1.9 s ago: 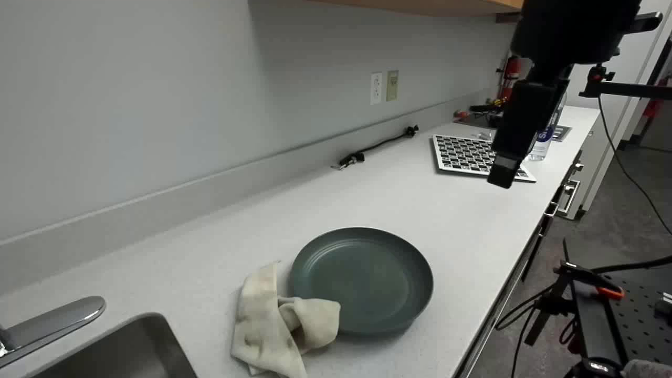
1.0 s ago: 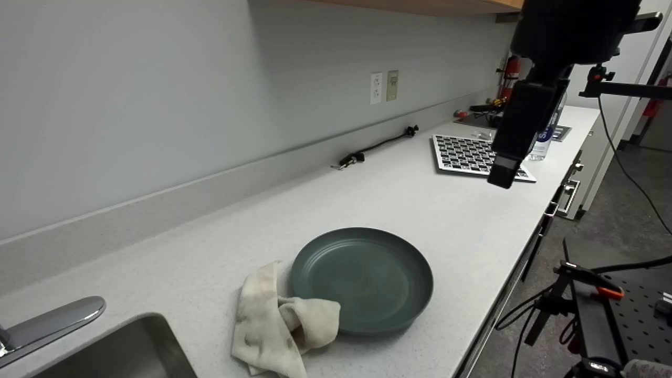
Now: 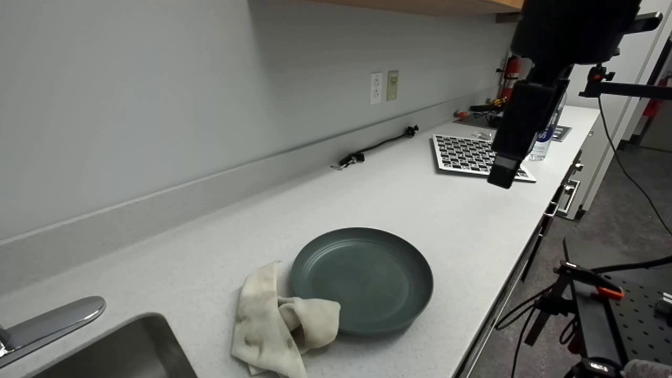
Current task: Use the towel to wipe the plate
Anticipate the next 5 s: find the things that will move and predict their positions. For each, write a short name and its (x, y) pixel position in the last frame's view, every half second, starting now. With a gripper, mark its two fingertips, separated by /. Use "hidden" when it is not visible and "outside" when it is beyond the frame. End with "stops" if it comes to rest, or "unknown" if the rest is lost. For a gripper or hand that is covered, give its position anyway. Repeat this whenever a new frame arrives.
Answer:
gripper: (519, 149)/(498, 180) (517, 149)/(496, 181) (408, 133)/(368, 152) (360, 148)/(312, 165) (360, 147)/(311, 165) (360, 147)/(311, 165) (360, 147)/(311, 165) (360, 148)/(312, 166) (345, 188)/(298, 211) (331, 242)/(285, 272) (314, 280)/(268, 317)

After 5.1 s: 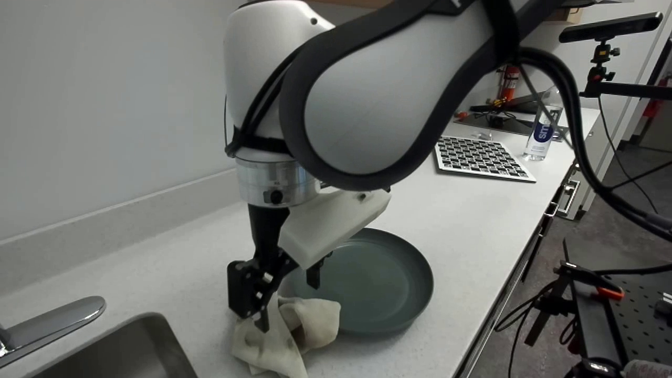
cream cloth towel: (279, 323) (278, 327) (269, 328) (263, 323) (252, 305) (278, 263) (303, 220) (370, 238) (395, 264) (385, 287) (359, 293)
dark green plate: (361, 280) (364, 280) (373, 288) stops
gripper: (311, 285)/(265, 323) (300, 307)/(254, 349) (288, 312)/(256, 340) (270, 312)/(262, 318) (251, 287)/(245, 290) (245, 231)/(238, 233) (296, 197)/(290, 199) (364, 218)/(359, 221) (387, 245)/(383, 249) (387, 278)/(383, 282) (348, 287)/(343, 291)

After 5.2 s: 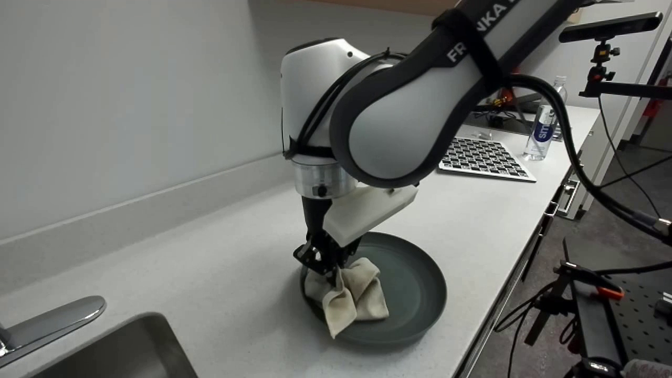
cream cloth towel: (345, 292) (354, 261) (368, 264) (371, 276) (357, 275) (361, 259) (380, 267) (379, 274) (363, 268) (374, 261) (385, 270)
dark green plate: (373, 288) (369, 274) stops
gripper: (339, 279)/(334, 282) (346, 248)/(342, 250) (361, 248)/(357, 251) (368, 260)/(364, 264) (341, 257)/(337, 260) (356, 238)/(352, 241) (380, 245)/(377, 248) (372, 265)/(368, 269) (355, 251)/(351, 254) (367, 239)/(363, 242) (386, 255)/(382, 259)

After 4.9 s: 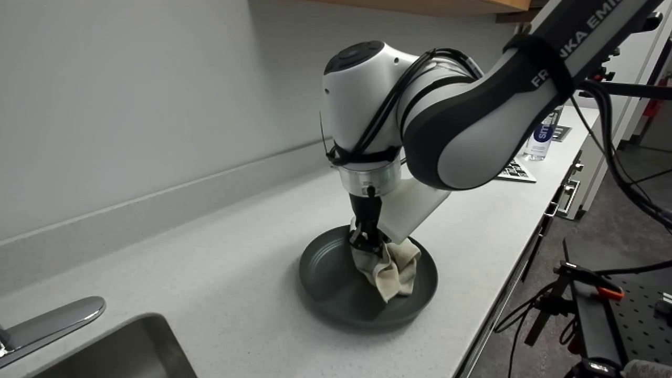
cream cloth towel: (386, 265) (380, 281) (353, 267) (367, 256) (379, 273) (352, 284) (351, 254) (373, 248) (397, 265) (353, 250) (287, 248)
gripper: (382, 249)/(379, 253) (375, 265)/(371, 268) (347, 247)/(343, 251) (360, 234)/(356, 237) (376, 254)/(372, 258) (345, 266)/(340, 270) (344, 234)/(340, 238) (369, 227)/(365, 230) (389, 241)/(385, 245) (348, 224)/(343, 227) (281, 219)/(275, 221)

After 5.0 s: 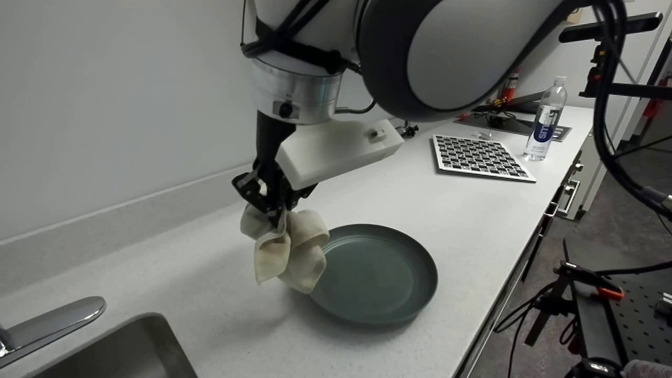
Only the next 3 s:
cream cloth towel: (287, 248) (265, 305) stops
gripper: (281, 219)/(275, 221) (264, 241)/(240, 252) (289, 229)/(241, 257) (325, 206)/(285, 238) (367, 175)/(335, 206) (417, 145)/(390, 171) (428, 143)/(401, 170)

